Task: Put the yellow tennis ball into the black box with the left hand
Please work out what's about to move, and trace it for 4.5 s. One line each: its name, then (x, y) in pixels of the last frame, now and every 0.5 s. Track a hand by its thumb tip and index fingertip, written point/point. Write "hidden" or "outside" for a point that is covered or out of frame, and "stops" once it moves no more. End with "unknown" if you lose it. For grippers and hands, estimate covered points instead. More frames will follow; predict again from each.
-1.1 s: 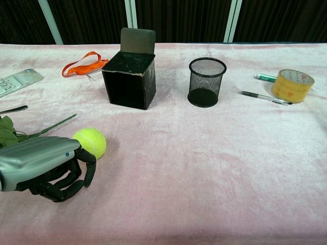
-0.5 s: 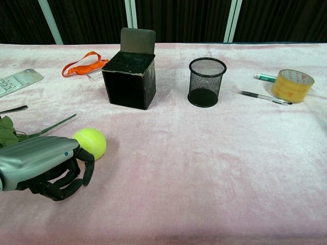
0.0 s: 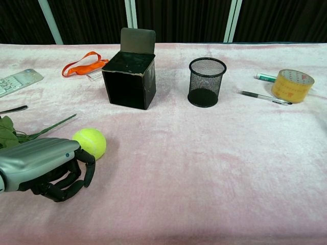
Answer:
yellow tennis ball: (89, 144) (89, 144) (89, 133) (102, 117) (116, 102) (127, 92) (130, 86) stops
left robot hand: (82, 182)/(86, 186) (85, 181)/(88, 184) (91, 165)/(94, 168) (102, 145)/(106, 148) (116, 127)/(119, 130) (128, 114)/(131, 116) (133, 105)/(136, 107) (128, 114)/(134, 108) (78, 96)/(84, 78) (20, 52)/(17, 34)

